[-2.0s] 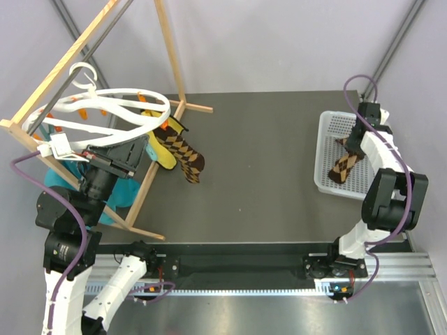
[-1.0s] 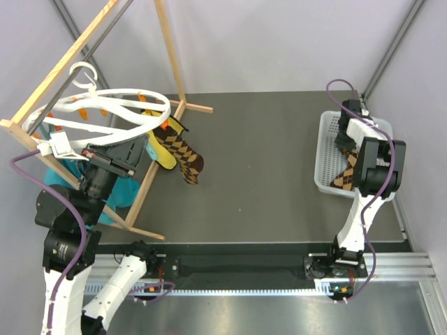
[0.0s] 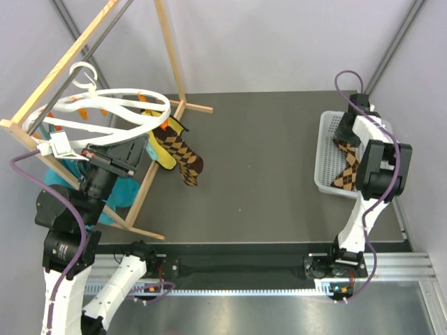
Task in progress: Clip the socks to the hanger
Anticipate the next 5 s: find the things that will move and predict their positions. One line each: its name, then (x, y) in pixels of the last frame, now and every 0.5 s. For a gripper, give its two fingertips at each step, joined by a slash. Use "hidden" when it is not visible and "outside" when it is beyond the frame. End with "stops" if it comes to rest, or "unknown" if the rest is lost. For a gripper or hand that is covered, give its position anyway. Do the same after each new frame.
brown argyle sock: (347, 167) (349, 167) (327, 147) (242, 176) (191, 193) (189, 188) (181, 192) (179, 191) (176, 189) (173, 192) (172, 193)
robot's right gripper: (340, 142)/(351, 146) (341, 148)/(342, 148) (338, 127)/(338, 127) (223, 159)/(224, 159) (187, 174)/(188, 173) (178, 176)/(179, 175) (173, 177)/(173, 176) (169, 174)/(169, 174) (164, 173)/(164, 172) (161, 170)/(161, 170) (158, 170)/(158, 170)

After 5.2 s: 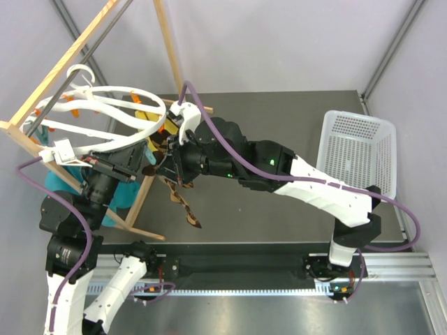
brown argyle sock: (172, 193) (173, 193) (174, 193) (173, 195) (176, 193) (176, 193) (171, 189) (168, 181) (169, 172) (166, 163) (159, 166)
white round clip hanger: (93, 117) (92, 117) (91, 117) (91, 117) (91, 118) (90, 119) (86, 117) (88, 112) (95, 109) (96, 107) (89, 105)
robot's left gripper: (143, 141)/(143, 140) (143, 141)/(143, 141) (142, 142)/(143, 142) (142, 143)/(142, 143) (141, 143)/(142, 143) (140, 144)/(141, 144) (140, 145)/(141, 144) (127, 154)/(140, 151) (107, 173)/(118, 172) (97, 207)/(105, 205) (149, 196)/(155, 196)
robot's right gripper: (157, 170)/(158, 170) (161, 173)/(161, 173) (162, 171)/(162, 170) (157, 172)/(158, 172) (162, 174)/(163, 174) (163, 171)/(163, 171) (157, 169)/(158, 169) (149, 165)/(149, 165) (151, 156)/(152, 156) (157, 145)/(159, 143) (182, 164)/(202, 147)

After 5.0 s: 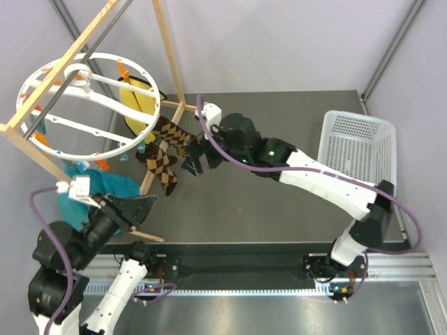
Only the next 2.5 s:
brown argyle sock: (159, 166) (154, 183) (142, 183) (130, 183) (135, 186) (138, 185)
white round clip hanger: (89, 105) (95, 107) stops
robot's left gripper: (149, 195)/(155, 195) (167, 169)/(173, 169) (203, 154)/(208, 156) (254, 179)/(266, 188) (219, 206)/(232, 212) (210, 213)/(218, 215)
robot's right gripper: (182, 164)/(202, 147) (250, 153)/(274, 143) (249, 164)/(271, 156) (251, 176)/(271, 169) (260, 193)/(275, 188) (269, 177)/(279, 178)

